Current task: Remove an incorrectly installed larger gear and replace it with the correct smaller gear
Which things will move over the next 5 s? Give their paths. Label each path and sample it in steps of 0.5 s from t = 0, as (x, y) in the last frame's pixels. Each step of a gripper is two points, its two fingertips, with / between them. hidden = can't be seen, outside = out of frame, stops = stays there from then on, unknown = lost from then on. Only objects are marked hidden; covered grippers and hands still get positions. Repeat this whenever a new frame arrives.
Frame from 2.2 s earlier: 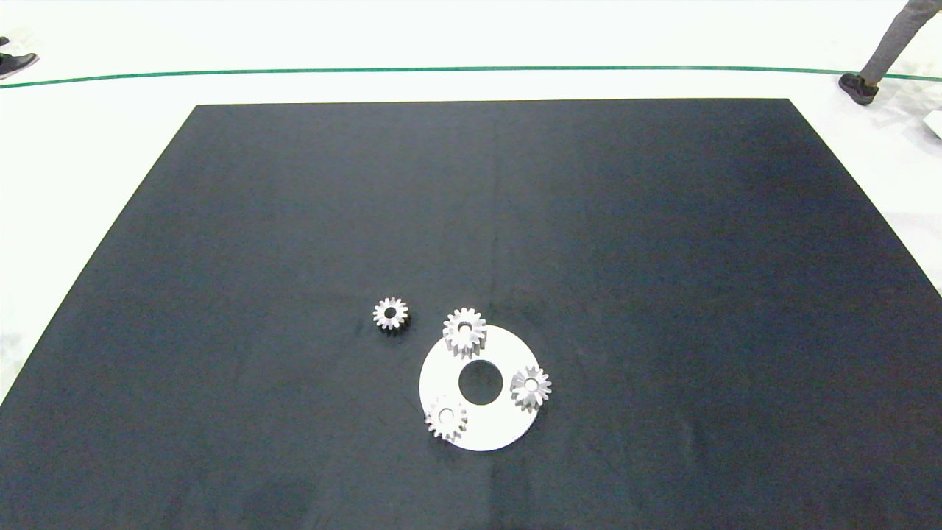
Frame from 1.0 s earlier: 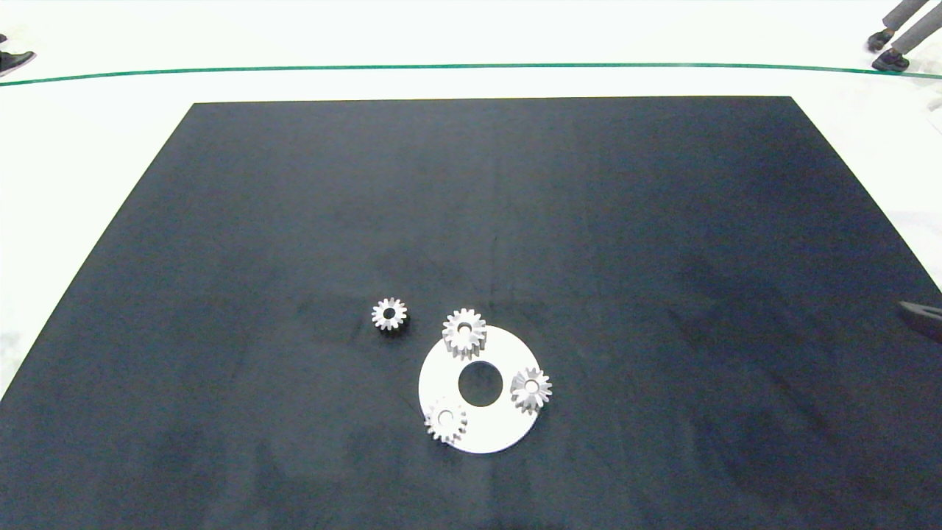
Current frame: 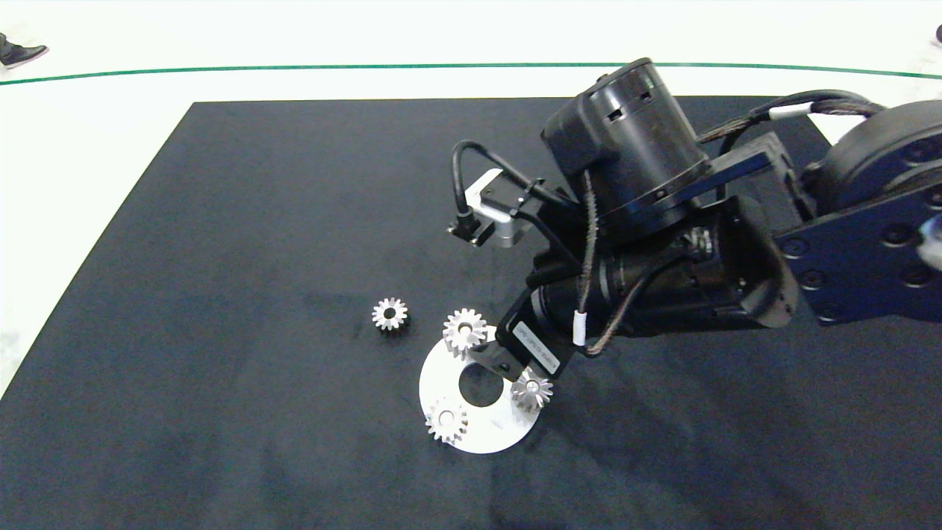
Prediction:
larger silver gear: (465, 331) (465, 331) (465, 331) (464, 330) (464, 329) (470, 320) (487, 311) (566, 312) (601, 332) stops
robot's left gripper: outside outside outside outside outside outside outside outside outside outside (179, 249)/(271, 307)
robot's right gripper: (474, 344)/(533, 270) (450, 363)/(502, 297) (448, 356)/(490, 305) (448, 347)/(483, 307) (456, 349)/(483, 318) (463, 344)/(482, 322) (475, 326)/(491, 308) (565, 329)/(581, 313) (572, 361)/(627, 311) (628, 318)/(698, 263) (936, 279)/outside

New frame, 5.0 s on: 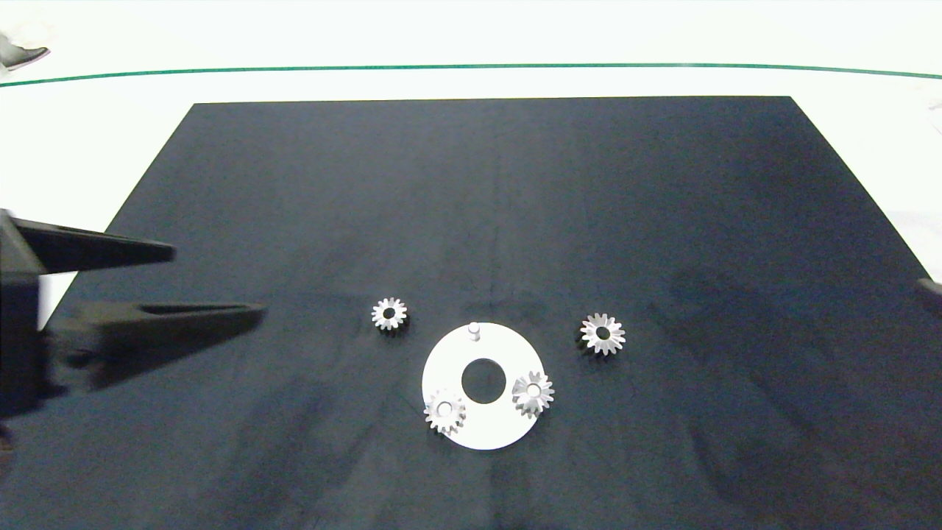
smaller silver gear: (390, 315) (390, 315) (390, 315) (390, 315) (391, 315) (391, 315) (395, 316) (399, 318) (400, 311) (411, 305) (460, 301)
robot's left gripper: (179, 249)/(271, 307) (356, 320)/(431, 374) (354, 296)/(421, 346) (371, 289)/(433, 333) (373, 297)/(423, 332) (371, 302)/(411, 328) (379, 307)/(410, 328) (385, 311)/(406, 325) (389, 315)/(401, 323) (396, 302)/(407, 308) (451, 301)/(462, 309)
robot's right gripper: (936, 279)/outside outside outside outside outside outside outside outside outside outside outside

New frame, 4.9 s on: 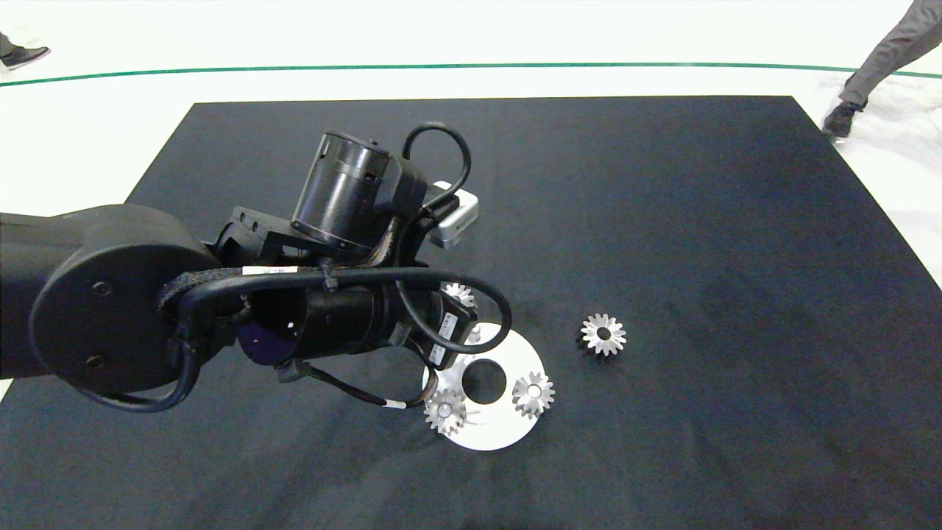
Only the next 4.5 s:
smaller silver gear: (458, 299) (478, 313) (488, 318) (487, 317) (480, 314) (473, 319) (472, 320) (475, 320) (471, 324) (467, 328)
robot's left gripper: (445, 300)/(457, 307) (469, 310)/(480, 318) (474, 318)/(485, 326) (480, 316)/(491, 325) (470, 315)/(481, 323) (461, 321)/(472, 329) (462, 321)/(473, 330) (465, 317)/(476, 325) (458, 321)/(468, 329) (434, 302)/(496, 355)

